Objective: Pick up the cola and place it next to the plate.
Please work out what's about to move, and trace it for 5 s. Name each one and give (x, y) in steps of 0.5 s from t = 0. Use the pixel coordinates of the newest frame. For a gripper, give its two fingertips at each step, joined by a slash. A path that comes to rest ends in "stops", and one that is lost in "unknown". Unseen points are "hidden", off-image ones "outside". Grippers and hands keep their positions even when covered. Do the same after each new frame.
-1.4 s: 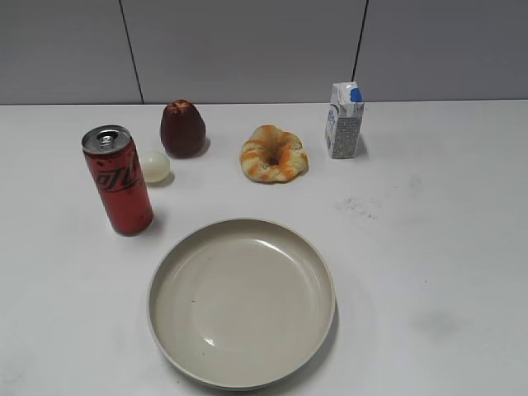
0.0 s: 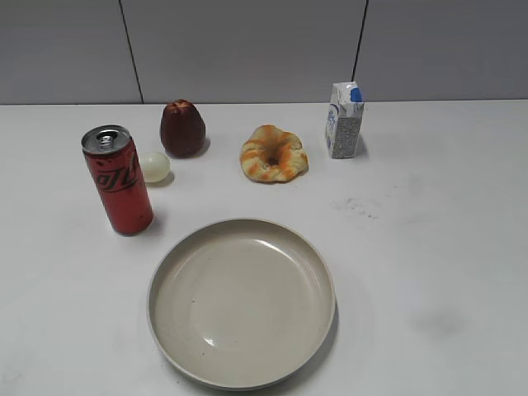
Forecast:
red cola can: (119, 181) (119, 181) (119, 181) (119, 181) (119, 181) (118, 176) (184, 162) (354, 147) (401, 199) (383, 245) (379, 246)
black robot gripper: outside outside (159, 117)/(181, 100) (72, 138)/(95, 122) (81, 160)/(102, 142) (90, 166)/(109, 146) (159, 146)/(180, 127) (337, 120)/(359, 103) (394, 191)/(407, 163) (381, 251)/(389, 217) (376, 252)/(385, 217)

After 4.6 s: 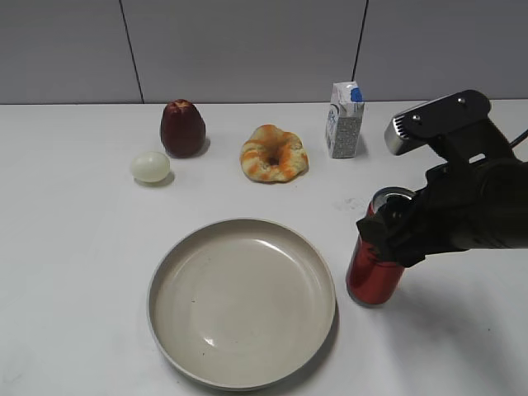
black robot gripper: (380, 252)/(388, 219) (376, 252)/(385, 217) (382, 211)/(362, 183) (484, 184)/(474, 161) outside outside outside outside outside outside outside

